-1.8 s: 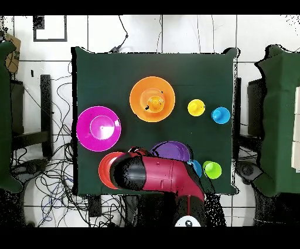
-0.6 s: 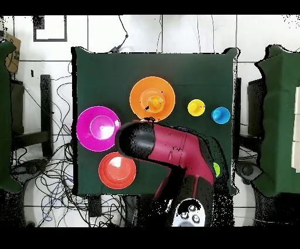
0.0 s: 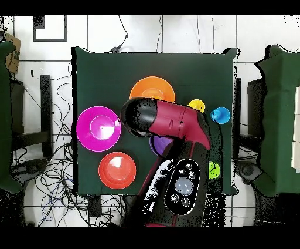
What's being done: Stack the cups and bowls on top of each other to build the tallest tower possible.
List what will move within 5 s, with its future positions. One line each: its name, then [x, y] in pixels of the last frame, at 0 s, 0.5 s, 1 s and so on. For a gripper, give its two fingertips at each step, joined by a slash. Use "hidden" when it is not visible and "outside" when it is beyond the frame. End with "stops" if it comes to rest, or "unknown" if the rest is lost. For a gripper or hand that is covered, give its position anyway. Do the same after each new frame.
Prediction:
purple bowl: [172, 137] [167, 137] [164, 134] [162, 122] [160, 109] [155, 106] [155, 105] [159, 103] [157, 99] [154, 95] [160, 95]
gripper: [162, 124]/[162, 124] [156, 126]/[156, 126] [154, 127]/[154, 127] [151, 110]/[151, 110] [148, 96]/[148, 96] [142, 98]/[142, 98] [145, 98]/[145, 98] [149, 97]/[149, 97] [145, 89]/[145, 89] [141, 83]/[141, 83] [151, 84]/[151, 84]

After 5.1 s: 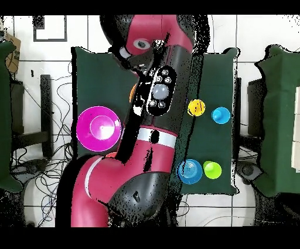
purple bowl: [164, 95] hidden [162, 87] [161, 85] [161, 83] [159, 84] [156, 85] [156, 86] [162, 86] [170, 85] [171, 85]
gripper: [154, 83]/[154, 83] [157, 74]/[157, 74] [154, 74]/[154, 74] [154, 69]/[154, 69] [153, 65]/[153, 65] [150, 67]/[150, 67] [146, 70]/[146, 70] [146, 74]/[146, 74] [150, 73]/[150, 73] [160, 70]/[160, 70] [161, 69]/[161, 69]

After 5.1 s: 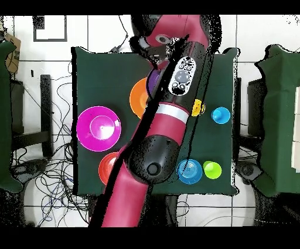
purple bowl: [170, 85] [163, 86] [150, 91] [147, 99] [154, 98] [154, 99] [153, 103] [155, 105] [156, 104] [156, 105] [156, 108]
gripper: [156, 73]/[156, 73] [147, 76]/[147, 76] [139, 85]/[139, 85] [145, 83]/[145, 83] [150, 81]/[150, 81] [150, 86]/[150, 86] [151, 90]/[151, 90] [153, 89]/[153, 89] [153, 88]/[153, 88] [151, 93]/[151, 93] [152, 96]/[152, 96]

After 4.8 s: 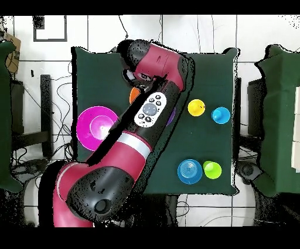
purple bowl: [154, 107] [159, 110] [161, 111] [160, 112] [158, 112] [157, 109] [153, 109] [153, 108] [153, 107] [155, 107] [158, 109]
gripper: [151, 92]/[151, 92] [151, 95]/[151, 95] [156, 95]/[156, 95] [157, 94]/[157, 94] [153, 94]/[153, 94] [151, 93]/[151, 93] [150, 92]/[150, 92] [149, 93]/[149, 93] [149, 93]/[149, 93] [150, 93]/[150, 93] [154, 92]/[154, 92]

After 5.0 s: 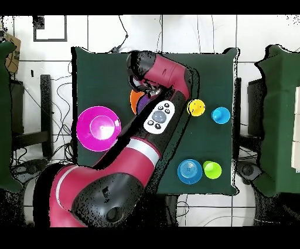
purple bowl: [158, 109] [161, 111] [164, 112] [164, 115] [163, 119] [161, 120] [160, 121] [160, 120] [162, 120] [168, 120] [169, 122]
gripper: [158, 93]/[158, 93] [162, 94]/[162, 94] [162, 95]/[162, 95] [162, 97]/[162, 97] [159, 99]/[159, 99] [156, 99]/[156, 99] [156, 99]/[156, 99] [159, 100]/[159, 100] [164, 99]/[164, 99] [166, 102]/[166, 102] [167, 104]/[167, 104]

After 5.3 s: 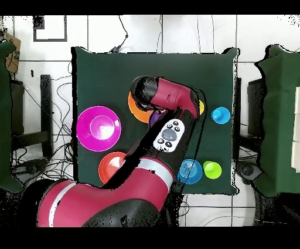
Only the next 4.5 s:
purple bowl: [170, 123] [169, 123] [169, 123] [169, 121] [170, 121] [171, 120] hidden [171, 111] [169, 106] [167, 102]
gripper: [167, 105]/[167, 105] [165, 107]/[165, 107] [163, 104]/[163, 104] [163, 102]/[163, 102] [163, 102]/[163, 102] [167, 100]/[167, 100] [171, 94]/[171, 94] [167, 88]/[167, 88] [164, 84]/[164, 84] [163, 82]/[163, 82]

